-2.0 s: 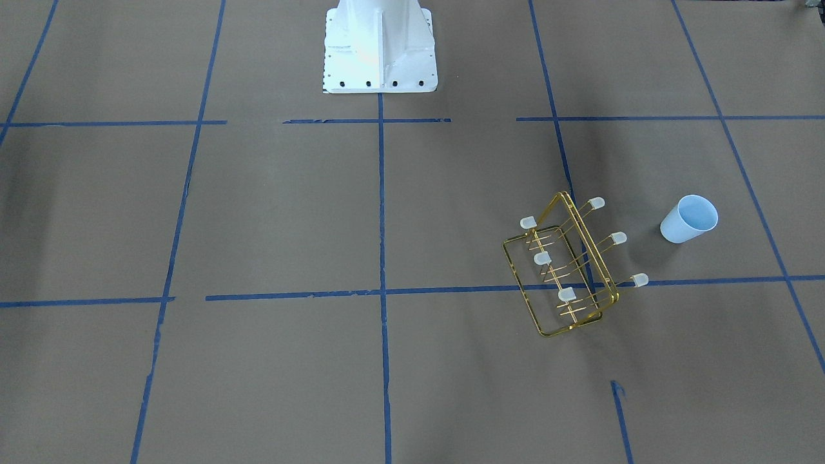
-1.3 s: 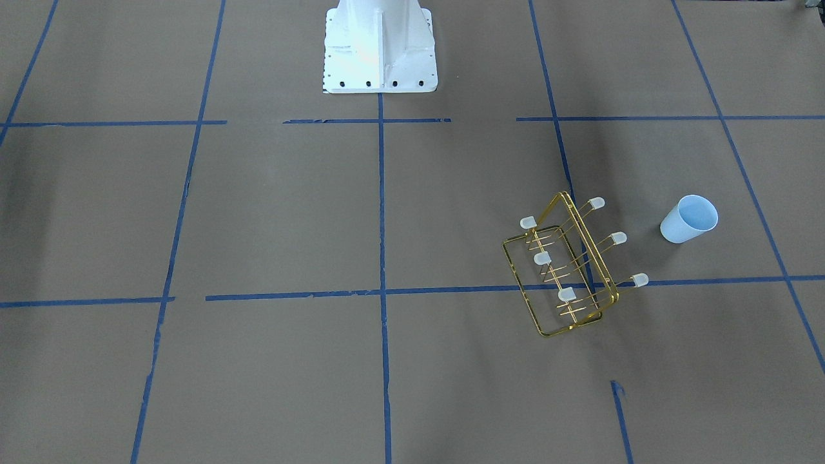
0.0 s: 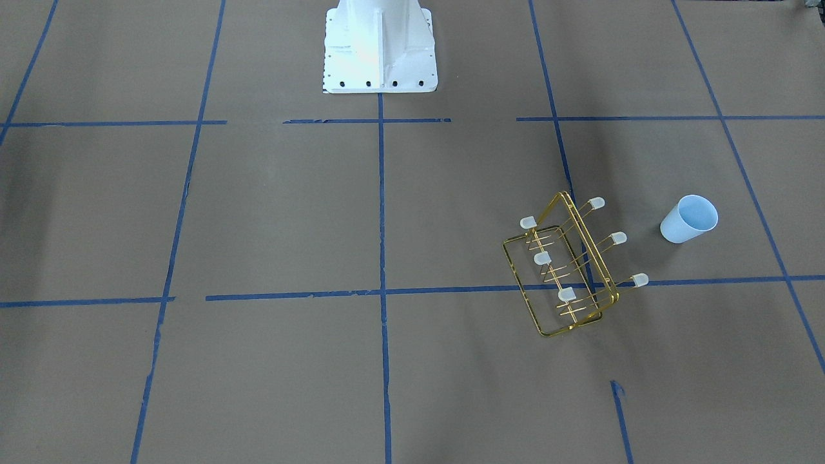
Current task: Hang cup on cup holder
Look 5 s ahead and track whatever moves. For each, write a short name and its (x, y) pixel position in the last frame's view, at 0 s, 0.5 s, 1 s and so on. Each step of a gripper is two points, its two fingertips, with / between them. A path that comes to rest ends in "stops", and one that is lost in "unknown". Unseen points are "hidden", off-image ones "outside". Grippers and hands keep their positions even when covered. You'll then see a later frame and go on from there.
robot's left gripper: outside outside outside outside outside outside/(793, 194) (796, 190)/(745, 185) (768, 186)/(725, 185) (748, 183)/(703, 185) (719, 190)/(674, 192) (701, 200)/(659, 202)

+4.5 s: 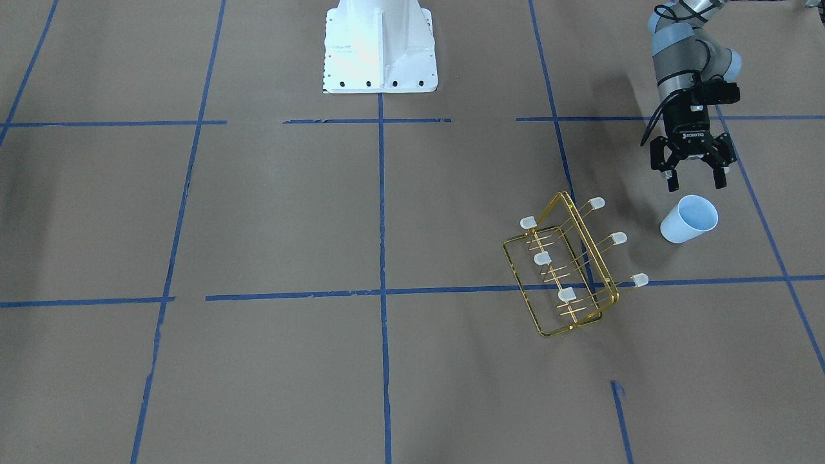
light blue cup: (688, 219) (691, 220) (693, 221) (695, 222) (696, 223) (697, 224) (698, 225) (699, 224) (700, 220) (704, 210) (711, 194)
robot's left gripper: (720, 189)/(675, 192) (702, 200)/(660, 202) (701, 208)/(660, 210) (723, 217)/(682, 223) (719, 225)/(678, 232) (716, 229)/(676, 236) (716, 236)/(676, 243) (711, 241)/(676, 247) (708, 242)/(676, 247) (718, 225)/(679, 229) (732, 208)/(689, 215)

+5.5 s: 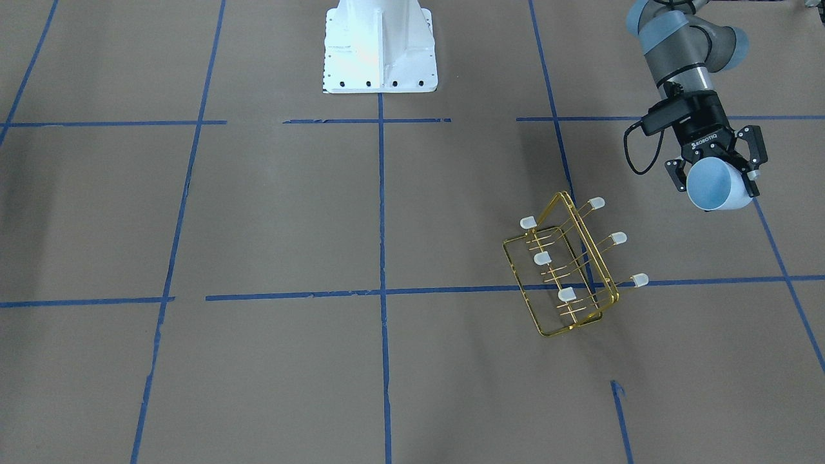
light blue cup: (718, 184) (730, 175) (742, 165) (716, 163) (679, 165) (653, 175) (634, 184) (626, 190) (618, 197) (611, 204) (601, 210)
robot's left gripper: (754, 198)/(713, 211) (772, 183)/(741, 201) (778, 162)/(764, 183) (736, 162)/(740, 177) (685, 169)/(699, 178) (657, 177)/(675, 186) (637, 189)/(656, 197) (630, 194)/(649, 202) (619, 204)/(638, 211) (612, 211)/(632, 218) (610, 213)/(629, 219)

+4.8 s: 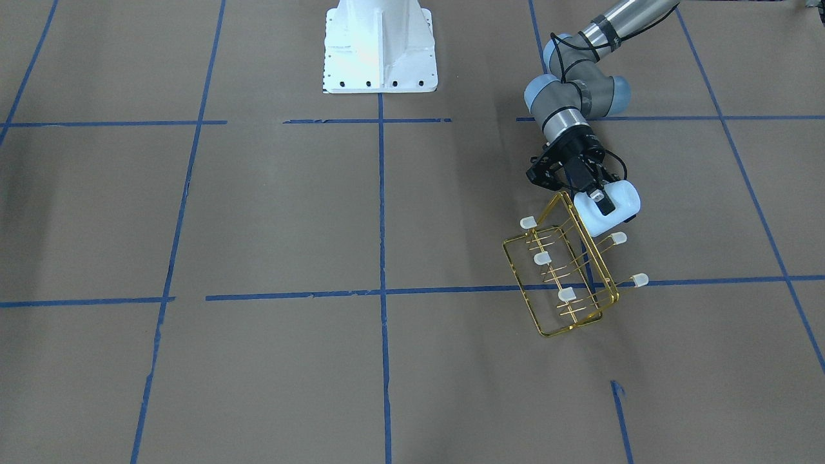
light blue cup: (607, 208) (595, 213) (586, 217) stops
robot's left gripper: (610, 213)/(630, 219) (606, 211)/(629, 219) (609, 202)/(632, 214) (667, 163)/(673, 187) (715, 144)/(684, 179) (698, 167)/(642, 182) (656, 176)/(602, 166) (665, 182)/(615, 160) (767, 195)/(714, 170) outside outside

